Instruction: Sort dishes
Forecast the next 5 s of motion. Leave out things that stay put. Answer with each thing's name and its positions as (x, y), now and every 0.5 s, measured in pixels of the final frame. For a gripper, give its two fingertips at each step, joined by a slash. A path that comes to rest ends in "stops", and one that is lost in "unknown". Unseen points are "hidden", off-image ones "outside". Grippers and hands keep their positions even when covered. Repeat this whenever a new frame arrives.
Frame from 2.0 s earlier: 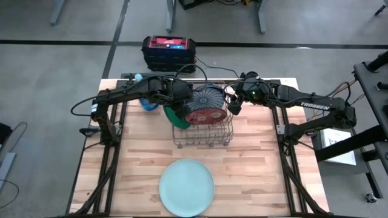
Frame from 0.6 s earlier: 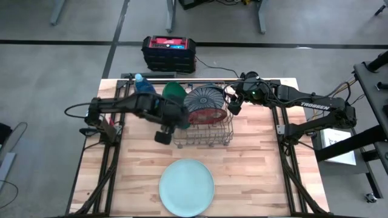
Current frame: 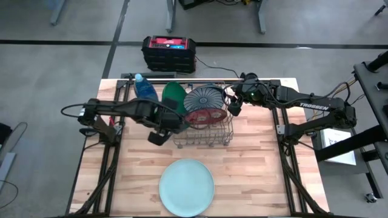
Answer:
robot's left gripper: (171, 119)/(169, 123) (166, 114)/(164, 118) (168, 113)/(166, 117) (170, 115)/(168, 119) (170, 113)/(168, 117) (169, 115)/(167, 119) (170, 105)/(168, 109) (168, 115)/(167, 120) (158, 141)/(158, 146) (157, 161)/(157, 166) (161, 170)/(161, 174)
robot's right gripper: (227, 95)/(231, 89) (226, 94)/(230, 87) (226, 94)/(230, 87) (226, 94)/(230, 87) (226, 94)/(230, 87) (226, 94)/(230, 87) (226, 94)/(230, 87) (227, 92)/(231, 86) (231, 112)/(233, 107) (235, 144)/(236, 140) (233, 160)/(234, 157)

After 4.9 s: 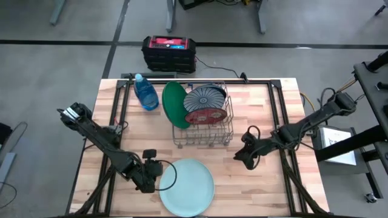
light blue plate: (187, 188) (187, 188) (187, 188) (187, 188) (190, 188) (192, 187) (207, 168) (214, 138) (215, 124) (209, 123) (206, 124)
robot's left gripper: (161, 169)/(160, 174) (163, 171)/(163, 175) (164, 171)/(164, 175) (163, 173)/(162, 178) (168, 179)/(168, 183) (171, 180)/(171, 184) (169, 175)/(169, 179) (169, 168)/(169, 172) (167, 159)/(168, 163) stops
robot's right gripper: (234, 158)/(235, 155) (233, 165)/(235, 161) (218, 178)/(221, 174) (212, 182)/(215, 178) (208, 181)/(211, 177) (208, 175)/(208, 175) (225, 162)/(225, 162) (237, 135)/(237, 135) (238, 120)/(238, 120) (228, 115)/(228, 115) (224, 119)/(224, 119)

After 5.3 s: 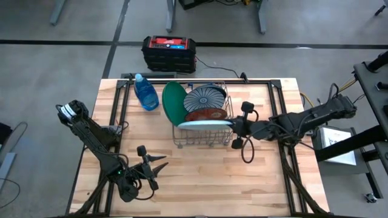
light blue plate: (206, 125) (206, 129) (204, 130) (204, 131) stops
robot's left gripper: (166, 157)/(168, 162) (166, 157)/(168, 162) (166, 157)/(168, 162) (166, 157)/(168, 162) (166, 157)/(168, 162) (166, 157)/(168, 162) (166, 158)/(168, 162) (166, 158)/(168, 162) (179, 161)/(179, 166) (177, 152)/(176, 157) (155, 129)/(155, 134)
robot's right gripper: (223, 120)/(223, 120) (221, 123)/(221, 123) (219, 124)/(219, 124) (219, 126)/(219, 122) (219, 130)/(220, 122) (222, 133)/(224, 123) (224, 139)/(226, 125) (234, 141)/(237, 128) (230, 140)/(231, 125) (224, 146)/(223, 130) (239, 134)/(240, 121)

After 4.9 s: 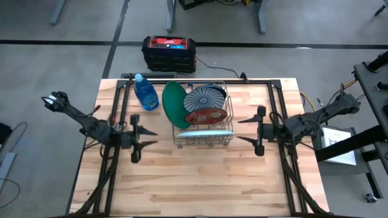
robot's left gripper: (158, 135)/(158, 140) (146, 121)/(147, 126) (142, 116)/(144, 121) (132, 99)/(136, 102) (114, 79)/(118, 81) (117, 73)/(121, 75) stops
robot's right gripper: (237, 136)/(238, 123) (241, 132)/(243, 122) (245, 126)/(246, 120) (243, 127)/(244, 124) (243, 124)/(244, 122) (243, 122)/(244, 120) (243, 122)/(243, 120) (243, 122)/(244, 119) (244, 129)/(244, 126) (246, 133)/(246, 131) (246, 132)/(246, 130)

